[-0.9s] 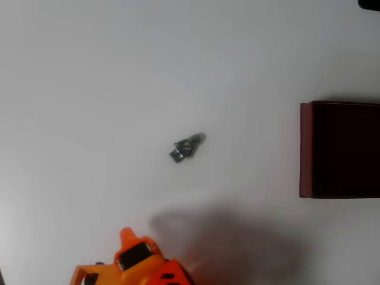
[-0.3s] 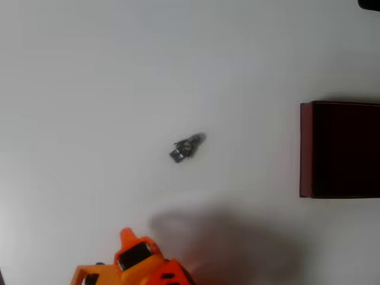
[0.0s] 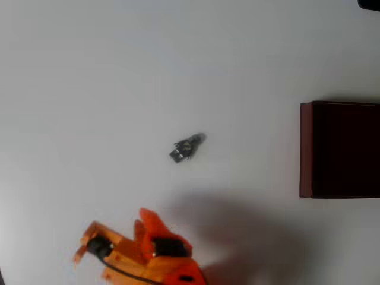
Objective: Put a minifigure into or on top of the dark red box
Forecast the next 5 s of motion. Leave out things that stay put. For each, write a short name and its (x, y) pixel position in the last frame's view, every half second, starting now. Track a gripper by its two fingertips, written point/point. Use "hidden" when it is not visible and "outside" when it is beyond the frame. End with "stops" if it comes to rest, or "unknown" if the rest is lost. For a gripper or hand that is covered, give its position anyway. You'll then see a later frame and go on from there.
gripper: (139, 221)/(141, 214) (137, 215)/(144, 216) (162, 207)/(181, 223) (162, 182)/(181, 200) (158, 165)/(175, 183) (163, 156)/(180, 173) (168, 147)/(181, 161) (174, 143)/(179, 147) (237, 152)/(243, 155) (354, 178)/(361, 180) (341, 171)/(362, 175)

